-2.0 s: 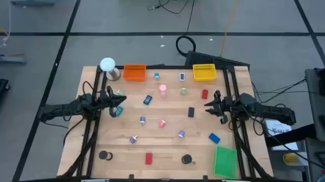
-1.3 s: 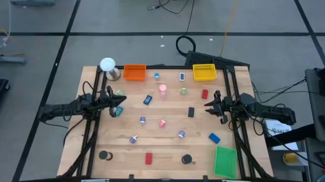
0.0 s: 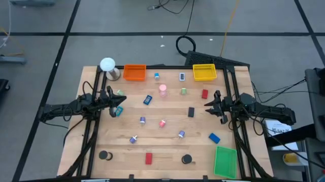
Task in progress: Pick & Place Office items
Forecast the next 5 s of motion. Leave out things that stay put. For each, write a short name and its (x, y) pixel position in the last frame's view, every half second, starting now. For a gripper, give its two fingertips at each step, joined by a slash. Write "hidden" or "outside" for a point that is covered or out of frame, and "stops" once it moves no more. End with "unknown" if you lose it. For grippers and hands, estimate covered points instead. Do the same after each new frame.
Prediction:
robot's left gripper: (127, 97)/(127, 97) (127, 96)/(127, 97) (127, 99)/(127, 99) (131, 98)/(131, 98) (137, 95)/(137, 95) (146, 95)/(146, 95) (148, 105)/(150, 107) (148, 103)/(151, 107) (148, 100)/(150, 102) (143, 95)/(149, 100) (144, 98)/(149, 102)

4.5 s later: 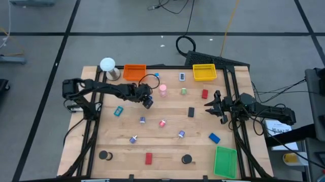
blue rectangular box: (148, 100) hidden hidden (148, 100) (160, 109) (170, 111) (174, 110) (176, 107) (176, 104) stops
robot's left gripper: (143, 95)/(149, 100) (144, 98)/(149, 102) (145, 100)/(148, 105) (144, 99)/(146, 102) (159, 108)/(160, 112) (168, 110)/(168, 115) (174, 107)/(175, 112) (175, 105)/(175, 110) stops
robot's right gripper: (204, 112)/(203, 108) (204, 112)/(203, 108) (204, 112)/(203, 108) (204, 112)/(203, 108) (204, 112)/(203, 108) (204, 110)/(203, 106) (212, 105)/(211, 100) (200, 98)/(200, 97) (186, 102)/(187, 96) (180, 106)/(180, 97) (174, 108)/(174, 100)

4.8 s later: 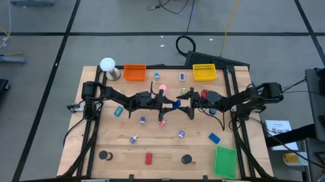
blue rectangular box: (176, 105) (180, 102) (183, 99) (187, 96) (191, 86) (193, 79) hidden (209, 71) (208, 73) stops
robot's left gripper: (176, 103)/(176, 108) (176, 103)/(176, 109) (174, 100)/(175, 108) (171, 100)/(171, 104) (167, 99)/(167, 99) stops
robot's right gripper: (176, 107)/(176, 98) (174, 106)/(174, 101) (176, 104)/(176, 99) (185, 97)/(186, 92) (188, 88)/(190, 84) (191, 71)/(195, 68) (198, 67)/(202, 66) (206, 70)/(210, 69) (204, 73)/(208, 71) (204, 72)/(209, 70) (203, 66)/(203, 66)

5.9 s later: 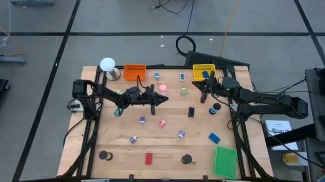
robot's left gripper: (168, 99)/(168, 100) (161, 106)/(162, 107) (153, 119)/(154, 120) (151, 123)/(151, 124) (151, 120)/(151, 120) (148, 117)/(148, 118) (145, 112)/(146, 113) (146, 109)/(146, 110) stops
robot's right gripper: (192, 82)/(192, 82) (191, 88)/(191, 88) (189, 95)/(189, 95) (191, 105)/(191, 105) (186, 115)/(186, 114) (182, 131)/(182, 124) (183, 137)/(180, 129) (183, 137)/(179, 130) (183, 138)/(179, 131) (181, 138)/(178, 133) (181, 135)/(180, 131)

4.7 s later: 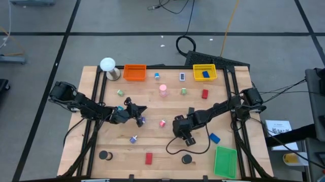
robot's right gripper: (180, 138)/(178, 134) (188, 134)/(188, 130) (214, 147)/(216, 143) (224, 156)/(226, 152) (223, 155)/(226, 151) (224, 156)/(226, 152) (217, 152)/(217, 152) (215, 160)/(215, 159) (213, 162)/(213, 162) (207, 154)/(207, 153) (181, 120)/(181, 120)

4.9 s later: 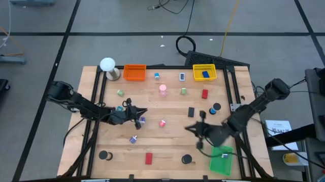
pink bottle: (163, 90) (163, 90) (163, 90) (163, 90) (163, 90) (163, 89) (150, 79) (134, 68) (132, 70) (135, 72) (139, 71)
robot's left gripper: (147, 109)/(148, 110) (150, 103)/(151, 104) (154, 91)/(156, 94) (157, 85)/(162, 92) (161, 83)/(167, 90) (163, 85)/(167, 89) (151, 75)/(156, 79) (129, 59)/(135, 61) (129, 63)/(135, 64) (132, 64)/(137, 65) (137, 64)/(142, 65)
robot's right gripper: (184, 127)/(184, 127) (178, 100)/(178, 99) (180, 92)/(180, 92) (180, 93)/(180, 92) (179, 93)/(180, 93) (178, 96)/(178, 96) stops

